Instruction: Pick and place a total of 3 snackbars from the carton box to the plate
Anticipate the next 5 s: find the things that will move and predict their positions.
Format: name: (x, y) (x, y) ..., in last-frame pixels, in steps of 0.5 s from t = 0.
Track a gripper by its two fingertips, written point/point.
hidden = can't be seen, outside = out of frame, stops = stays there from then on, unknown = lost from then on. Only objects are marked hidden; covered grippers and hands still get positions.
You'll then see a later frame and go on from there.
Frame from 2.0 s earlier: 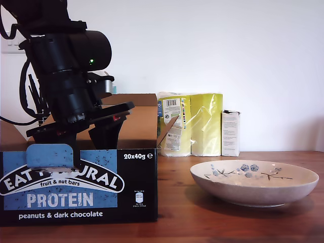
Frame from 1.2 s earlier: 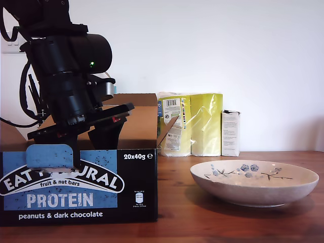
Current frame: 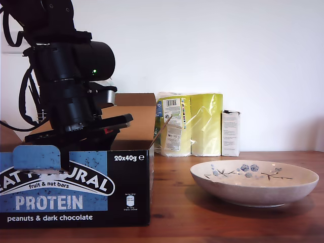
blue wrapped snack bar: hidden hidden (114, 108) (185, 69) (239, 114) (281, 153) (275, 169) (284, 182) (294, 184) (284, 191) (281, 192)
white plate with blue flowers: (255, 183) (255, 183) (255, 183) (255, 183) (255, 183) (255, 183) (255, 183) (263, 190) (266, 193) stops
black robot gripper: (84, 180)/(100, 176) (91, 162)/(109, 161) (106, 105)/(129, 108) (176, 66)/(197, 63) (229, 110)/(253, 110) (270, 149)/(296, 151) (263, 165)/(290, 170) (271, 182)/(301, 187) (281, 184)/(312, 190) (271, 189)/(299, 197) (270, 157)/(307, 157)

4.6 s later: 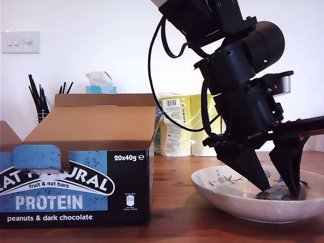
black robot gripper: (268, 190)/(296, 198) (271, 149)/(310, 147) (246, 97)/(254, 95) (167, 94)/(174, 93) (89, 91)/(94, 91) (23, 99)/(30, 99) (11, 137)/(31, 140) (2, 145)/(33, 150) (0, 161)/(29, 165) (0, 164)/(26, 168) (2, 172)/(26, 175)

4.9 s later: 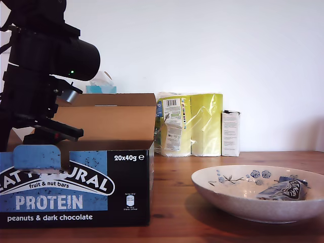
blue wrapped snack bar: hidden hidden (39, 133) (119, 68) (199, 65) (248, 123) (248, 153) (239, 171) (242, 172) (245, 188) (245, 188)
black robot gripper: (0, 171)/(25, 175) (9, 175)/(30, 177) (37, 130)/(57, 137) (113, 63)/(134, 67) (191, 68)/(212, 63) (239, 123)/(261, 124) (240, 151)/(263, 155) (233, 168)/(255, 175) (235, 168)/(258, 175) (233, 173)/(259, 176) (238, 141)/(255, 142)

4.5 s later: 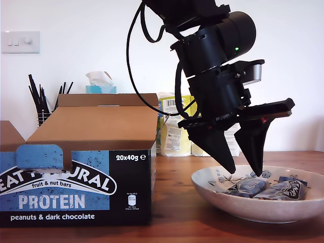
black robot gripper: (233, 173)/(259, 176) (238, 141)/(255, 142) (244, 108)/(252, 107) (210, 101)/(219, 99) (150, 110)/(167, 108) (91, 120)/(115, 117) (54, 154)/(89, 153) (47, 165)/(85, 165) (51, 179)/(87, 178) (59, 184)/(85, 182) (60, 182)/(79, 182)

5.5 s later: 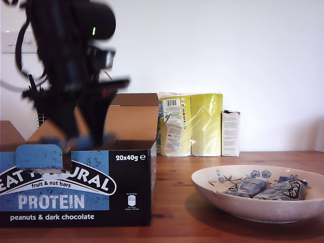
blue wrapped snack bar: (78, 142) (161, 61) (237, 48) (275, 85) (276, 81) (277, 98) (275, 136) (274, 166) (274, 174) (273, 182) (273, 182)
black robot gripper: (75, 139)/(97, 145) (161, 59)/(172, 64) (237, 53)/(244, 48) (272, 99)/(279, 80) (277, 94)/(280, 76) (280, 107)/(282, 92) (276, 149)/(280, 132) (275, 179)/(281, 161) (268, 174)/(274, 158) (260, 170)/(266, 155) (238, 54)/(242, 49)

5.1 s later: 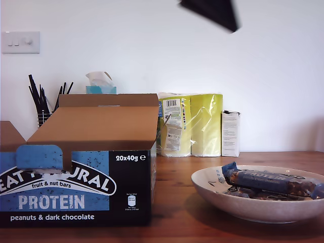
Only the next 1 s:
black robot gripper: (234, 31)/(237, 28) (103, 28)/(106, 25) (20, 21)/(25, 18)

